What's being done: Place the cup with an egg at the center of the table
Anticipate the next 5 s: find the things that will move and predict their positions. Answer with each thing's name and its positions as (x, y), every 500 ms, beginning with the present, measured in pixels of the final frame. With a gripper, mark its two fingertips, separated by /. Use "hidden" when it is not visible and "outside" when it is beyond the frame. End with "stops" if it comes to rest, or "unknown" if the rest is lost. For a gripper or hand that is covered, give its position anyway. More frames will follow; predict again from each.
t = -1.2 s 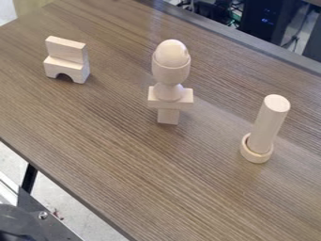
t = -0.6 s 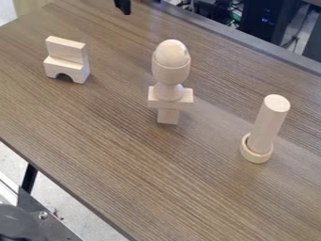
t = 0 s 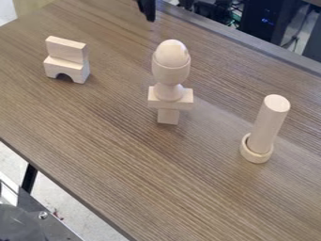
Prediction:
black robot gripper: (151, 21)/(188, 9) (147, 35)/(186, 24) (147, 43)/(188, 33) (149, 49)/(191, 39) (149, 53)/(191, 43) (151, 55)/(192, 45) (155, 53)/(188, 46) (162, 47)/(181, 43) (155, 51)/(185, 43) (147, 58)/(190, 47) (145, 70)/(187, 59)

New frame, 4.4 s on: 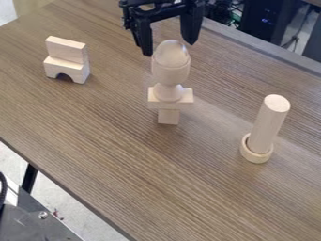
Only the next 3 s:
wooden egg cup: (171, 76) (166, 78) (165, 76) (172, 65) (185, 50) (188, 64) (188, 66)
wooden egg: (172, 57) (167, 59) (166, 57) (173, 45) (187, 32) (190, 49) (189, 53)
black robot gripper: (148, 55)/(191, 44) (145, 68)/(187, 57) (145, 73)/(187, 62) (152, 60)/(193, 49) (167, 47)/(205, 36) (171, 62)/(206, 52) (171, 67)/(206, 56)

